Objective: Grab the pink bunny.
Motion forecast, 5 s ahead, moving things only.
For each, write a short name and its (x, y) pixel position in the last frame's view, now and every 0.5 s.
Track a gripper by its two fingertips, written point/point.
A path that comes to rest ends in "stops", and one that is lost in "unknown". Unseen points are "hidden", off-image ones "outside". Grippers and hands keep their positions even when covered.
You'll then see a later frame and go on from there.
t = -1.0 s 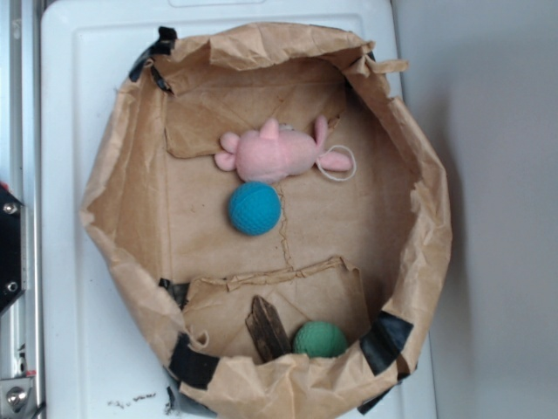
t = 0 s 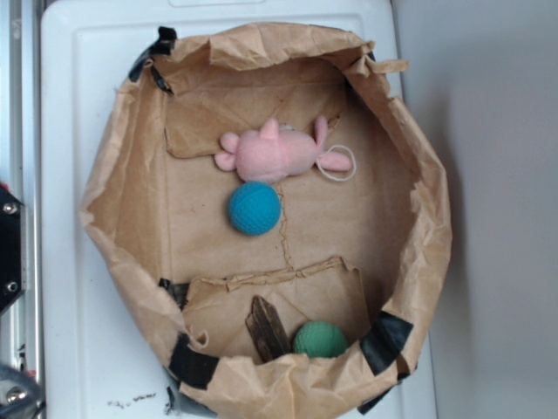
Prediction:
blue dimpled ball: (255, 208) (255, 208) (255, 208) (255, 208) (255, 208) (255, 208) (255, 208) (255, 208) (255, 208) (257, 208) (282, 208)
black robot gripper: outside outside outside outside (135, 313)/(124, 154) (256, 298)/(247, 136) (377, 284)/(371, 118) (369, 277)/(362, 113) (330, 244)/(321, 92) (277, 210)/(268, 79) (289, 196)/(290, 93)

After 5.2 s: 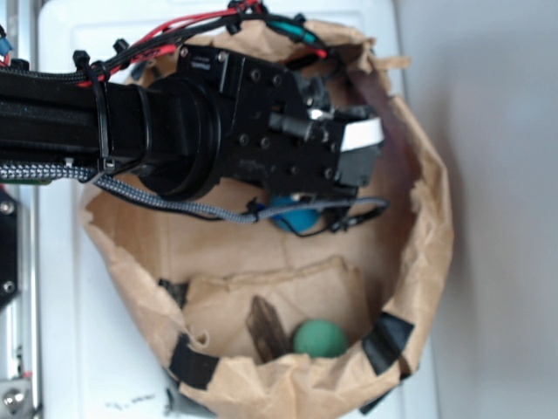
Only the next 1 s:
blue dimpled ball: (294, 208) (296, 206) (275, 219)
black robot gripper: (301, 192)/(307, 100) (308, 177)/(318, 130) (298, 187)/(295, 133)

